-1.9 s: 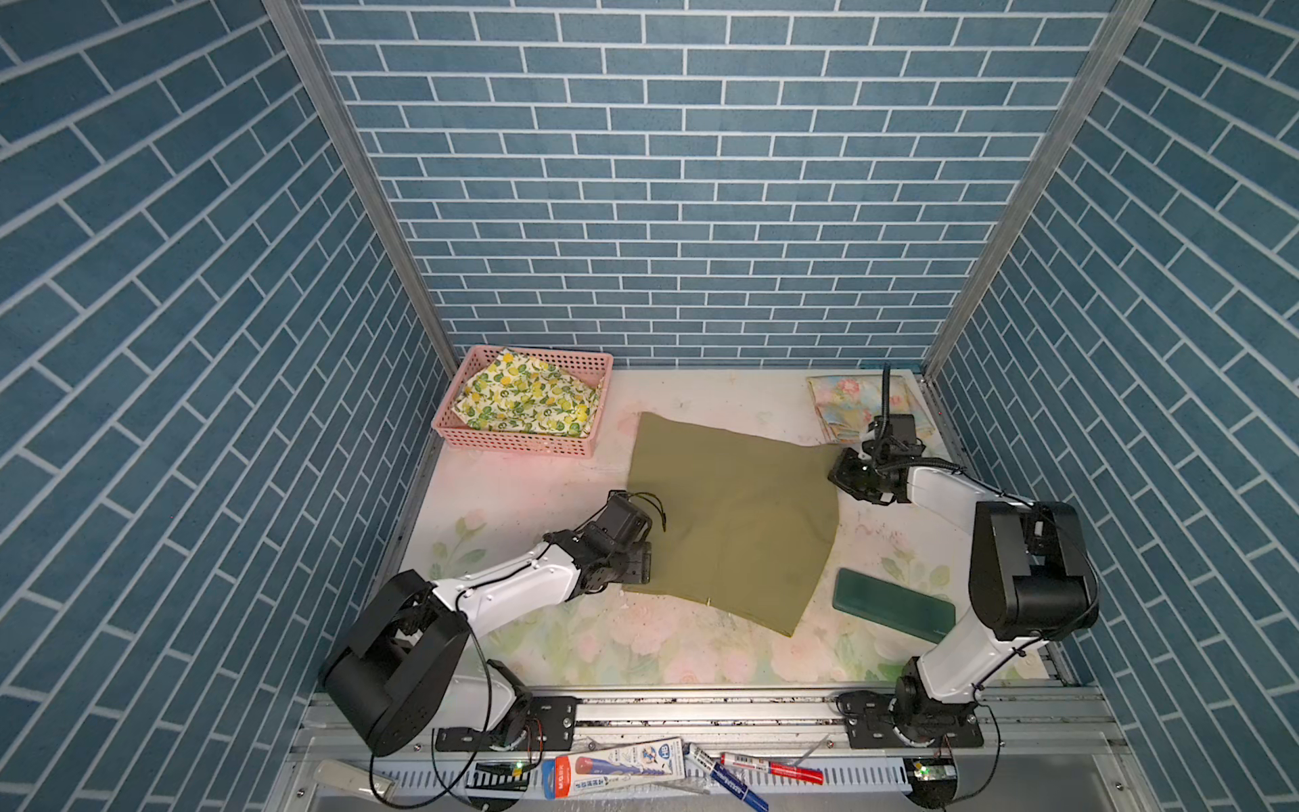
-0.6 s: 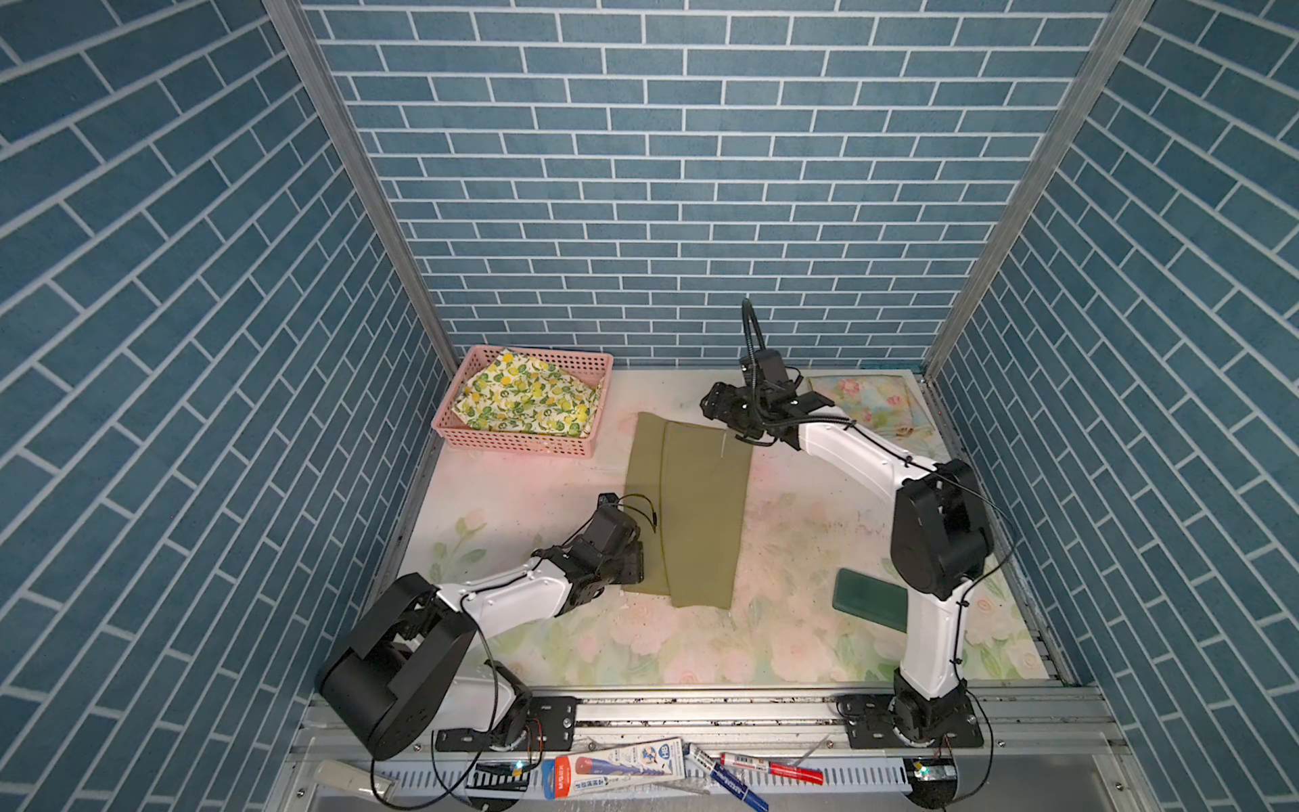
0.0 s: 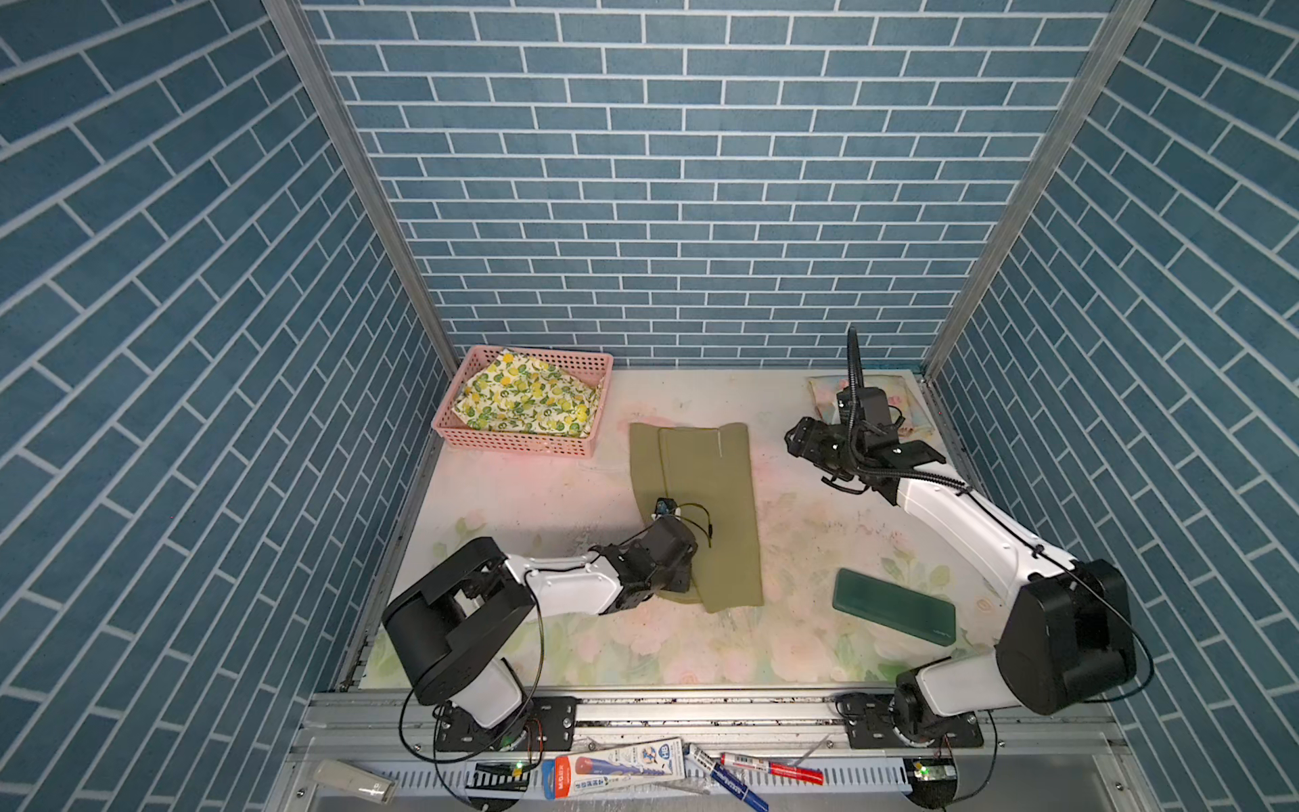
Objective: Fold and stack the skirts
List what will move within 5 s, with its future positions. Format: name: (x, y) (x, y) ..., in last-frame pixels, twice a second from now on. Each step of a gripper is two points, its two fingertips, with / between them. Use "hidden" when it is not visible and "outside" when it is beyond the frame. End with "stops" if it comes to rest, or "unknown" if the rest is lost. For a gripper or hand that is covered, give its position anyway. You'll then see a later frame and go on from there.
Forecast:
robot's left gripper: (674, 564)/(686, 566) (639, 571)/(672, 573) (581, 545)/(632, 543) (560, 538)/(610, 529) (556, 542)/(605, 531) (558, 543)/(606, 532) (559, 544)/(608, 532) (560, 546)/(608, 535) (560, 546)/(608, 534) (589, 548)/(634, 543) (631, 547)/(660, 542)
robot's right gripper: (788, 436)/(820, 453) (754, 457)/(787, 461) (670, 472)/(697, 467) (668, 481)/(682, 478) (668, 480)/(668, 480) (661, 468)/(661, 468) (650, 448)/(651, 448) (645, 457)/(646, 457) (627, 465)/(648, 466) (703, 445)/(729, 451) (745, 469)/(772, 476)

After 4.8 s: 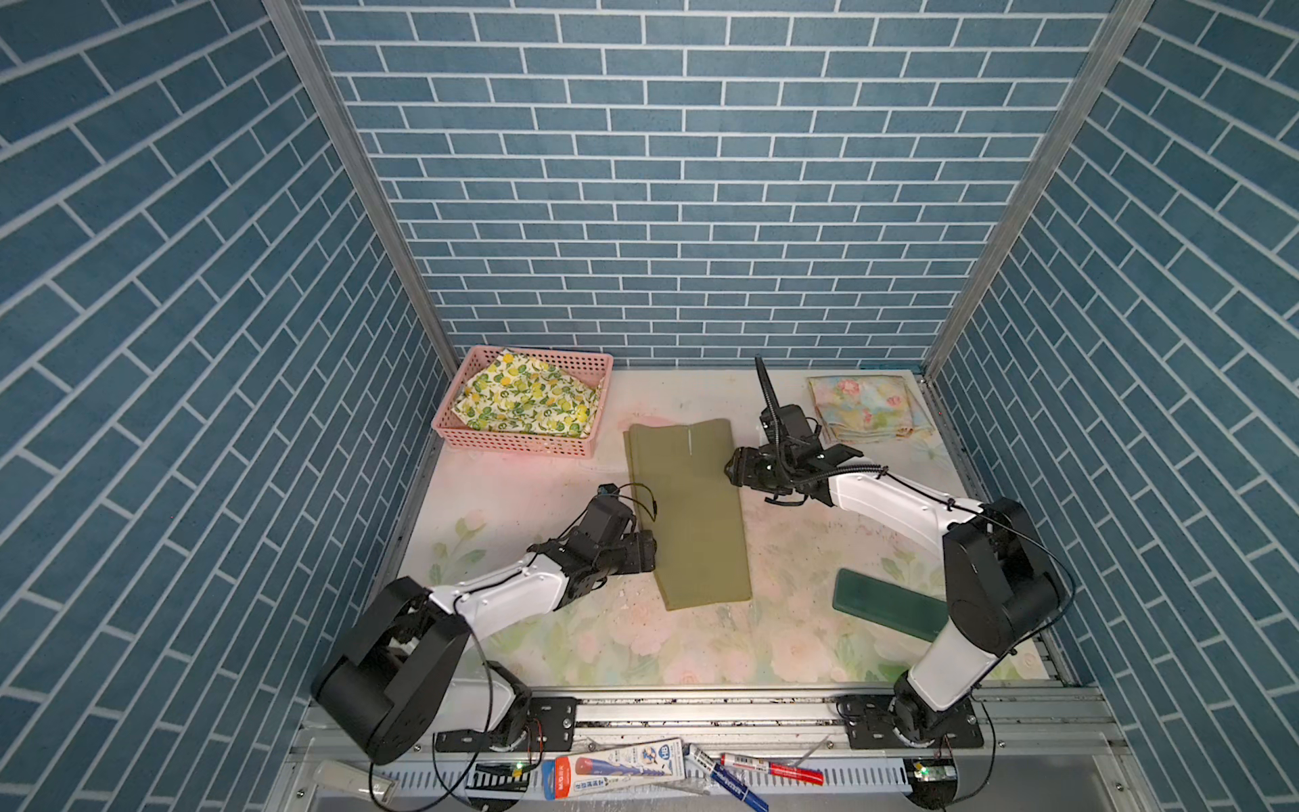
olive green skirt: (690, 512) (706, 510) (722, 508) (731, 499) stops
robot's left gripper: (616, 550)/(655, 546) (668, 544)/(668, 544) (730, 556)/(731, 555) (729, 530)/(730, 529) (747, 506)/(748, 505) (744, 494)/(744, 493) (740, 521)/(749, 510) (716, 532)/(740, 522) (705, 523)/(731, 518) (702, 522)/(728, 518) (695, 527)/(721, 522)
robot's right gripper: (728, 468)/(754, 475) (763, 467)/(789, 476) (797, 465)/(823, 476) (803, 483)/(830, 496) (827, 482)/(851, 500) (828, 484)/(852, 503) (832, 484)/(855, 504) (822, 498)/(844, 517) (807, 515)/(829, 531) (807, 523)/(831, 537) (802, 534)/(823, 547)

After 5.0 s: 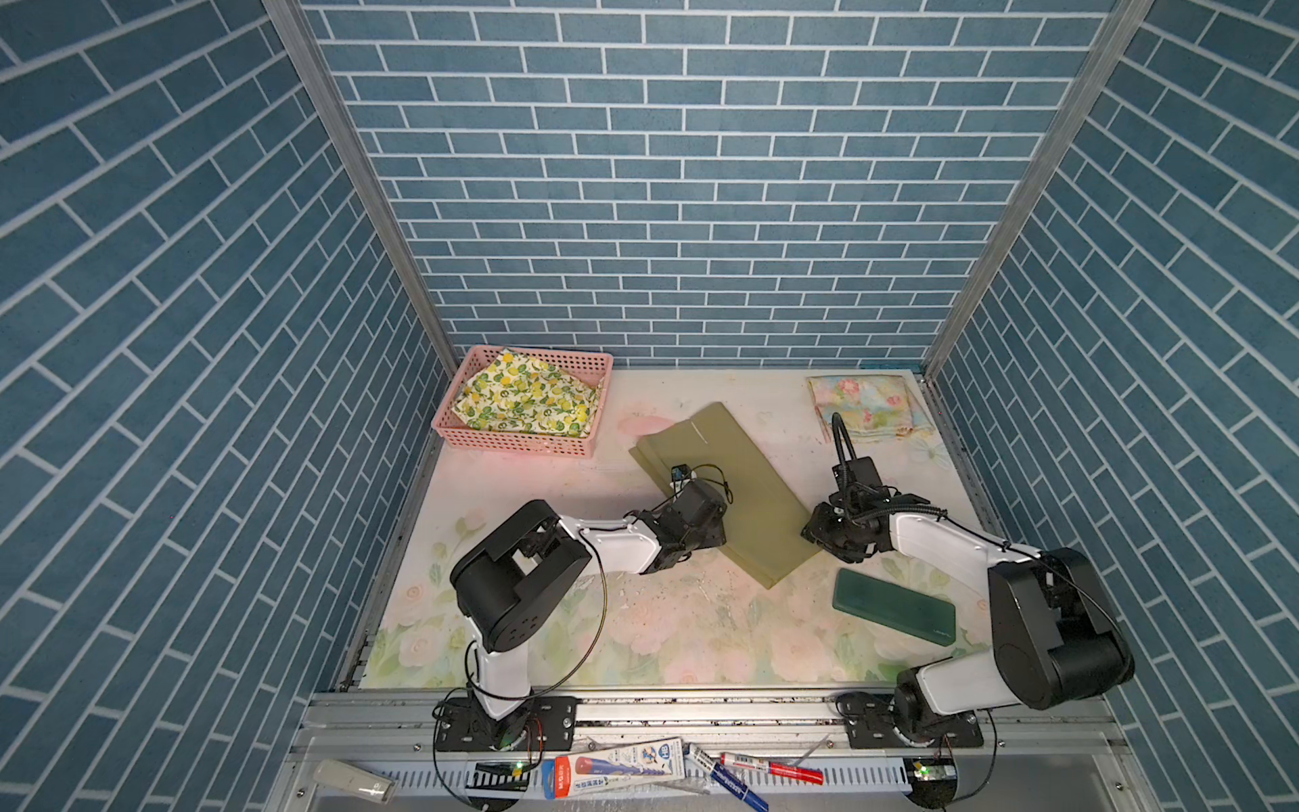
olive green skirt: (731, 491) (741, 482) (749, 473) stops
robot's left gripper: (695, 527)/(721, 522) (685, 508)/(711, 503) (645, 487)/(672, 483) (654, 481)/(678, 478) (655, 479)/(670, 479) (659, 472)/(659, 472) (657, 466)/(657, 466) (648, 485)/(661, 484) (639, 458)/(678, 459) stops
robot's right gripper: (802, 534)/(823, 547) (815, 528)/(816, 529) (846, 467)/(847, 467) (841, 465)/(869, 474) (835, 489)/(855, 498) (845, 491)/(845, 491) (854, 485)/(854, 485) (846, 507)/(857, 512) (851, 487)/(876, 507) (844, 478)/(861, 494) (839, 477)/(845, 482)

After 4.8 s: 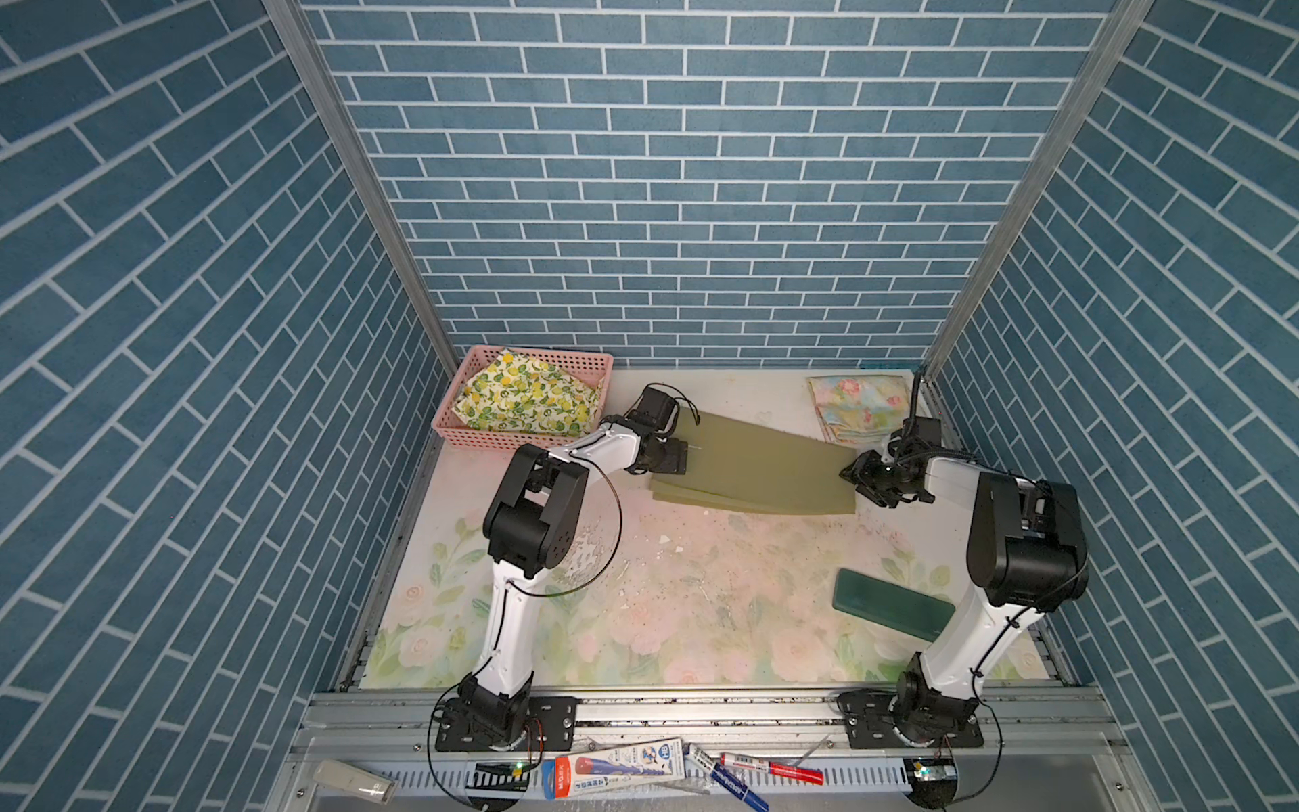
olive green skirt: (753, 465) (749, 463) (746, 461) (726, 459) (713, 459) stops
robot's left gripper: (647, 461)/(682, 462) (651, 458)/(683, 460) (659, 456)/(688, 456) (664, 456)/(692, 455) (666, 459)/(693, 457) (662, 463)/(688, 460) (646, 474)/(674, 470) (628, 491)/(654, 482) (630, 501)/(654, 490) (622, 523)/(649, 515) (613, 520)/(645, 515)
robot's right gripper: (840, 475)/(855, 488) (844, 481)/(845, 482) (831, 444)/(832, 444) (763, 416)/(764, 416) (700, 433)/(701, 434) (691, 419)/(708, 428) (735, 418)/(755, 427) (703, 448)/(727, 445) (679, 481)/(701, 469) (676, 486)/(696, 474) (683, 473)/(684, 473)

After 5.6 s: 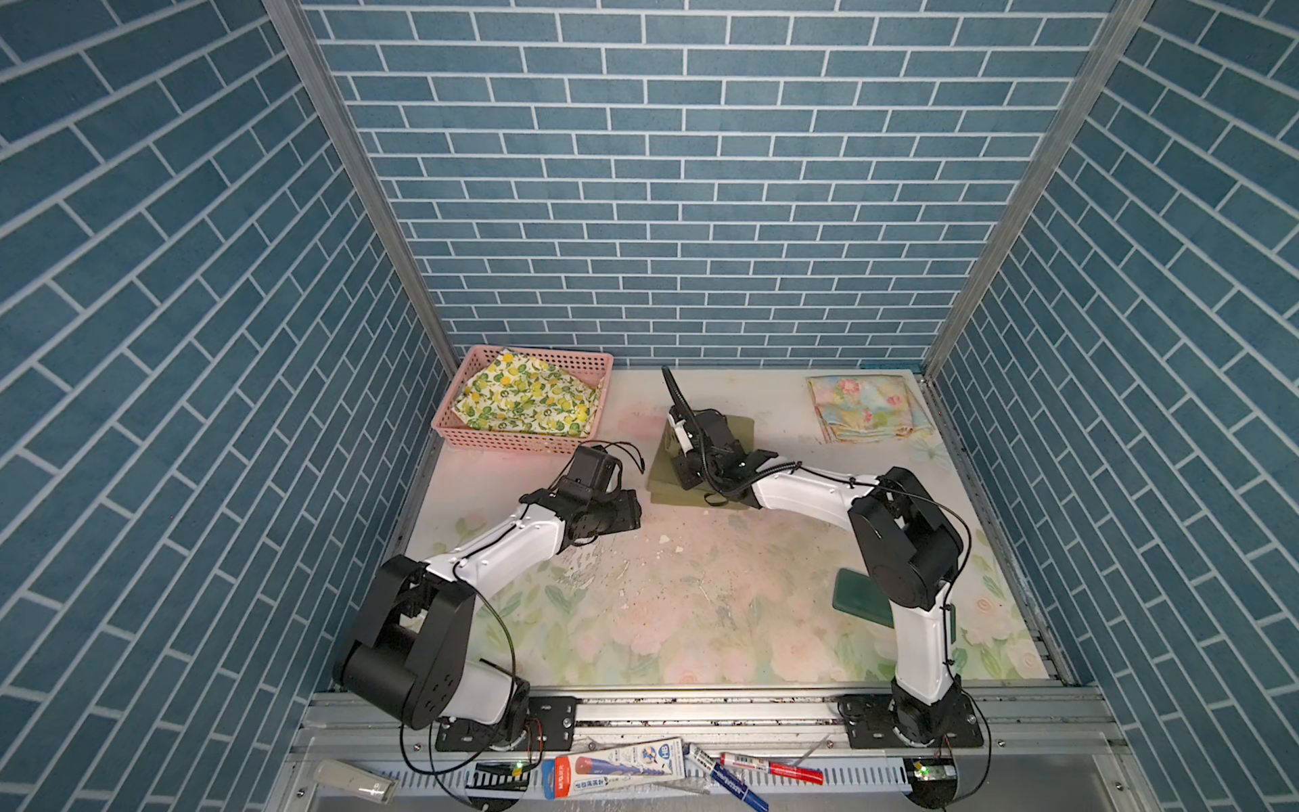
olive green skirt: (702, 459) (698, 461) (698, 461) (698, 461) (714, 469) (741, 481) (758, 491) stops
robot's left gripper: (610, 517)/(640, 511) (611, 511)/(641, 504) (623, 486)/(656, 482) (636, 470)/(668, 472) (647, 473)/(655, 473) (666, 483)/(668, 483) (676, 487)/(702, 490) (686, 494)/(713, 497) (703, 477)/(726, 481) (719, 489)/(732, 491) (734, 489)/(734, 489)
robot's right gripper: (679, 454)/(681, 454) (669, 464)/(675, 461) (712, 455)/(736, 456) (741, 452)/(762, 463) (726, 450)/(737, 459) (747, 463)/(748, 464) (786, 485)/(811, 491) (802, 471)/(833, 482) (804, 475)/(833, 487) stops

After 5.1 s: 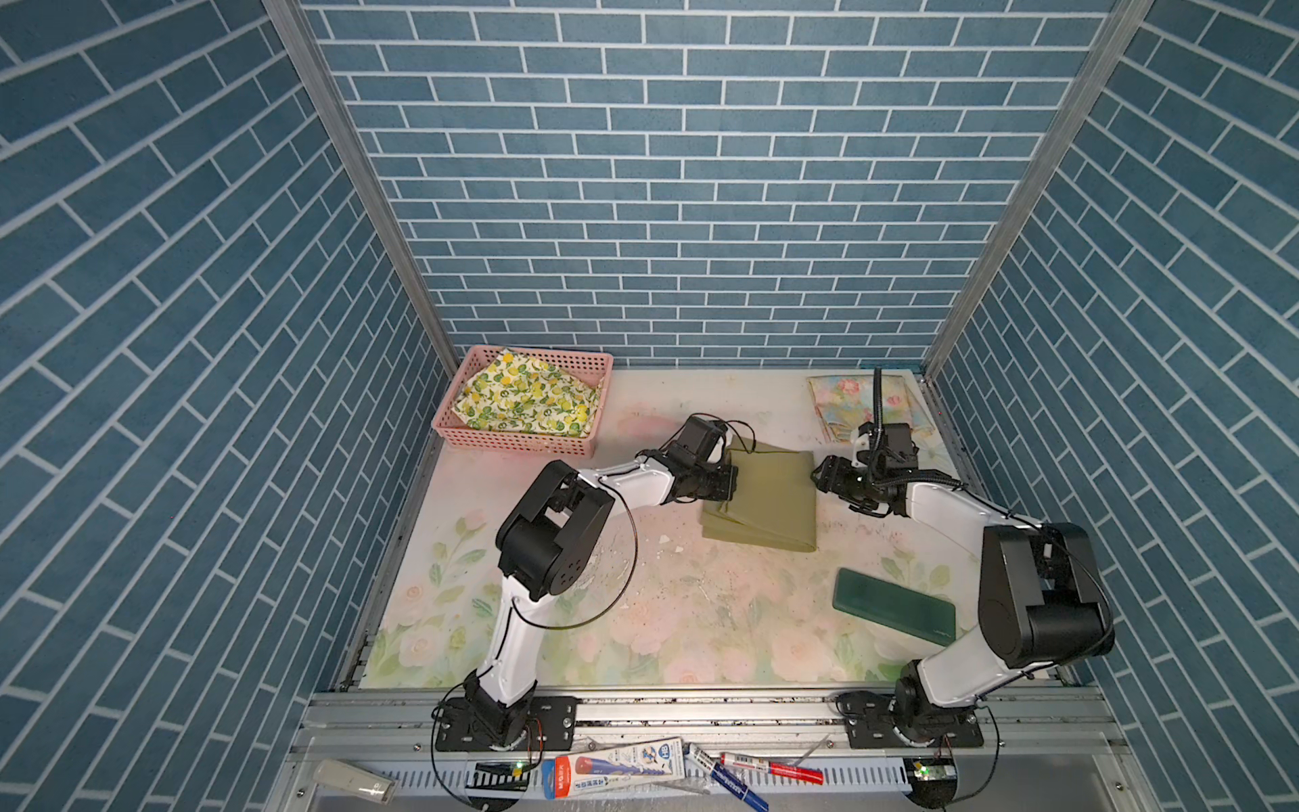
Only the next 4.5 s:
robot's left gripper: (736, 487)/(736, 487) (743, 466)/(743, 466) (710, 478)/(711, 477) stops
robot's right gripper: (814, 476)/(841, 488) (818, 474)/(846, 486) (819, 474)/(847, 487) (806, 471)/(831, 485) (787, 462)/(810, 478) (783, 457)/(791, 463) (781, 451)/(795, 463) (796, 458)/(813, 467) (765, 504)/(771, 509) (775, 502)/(783, 508)

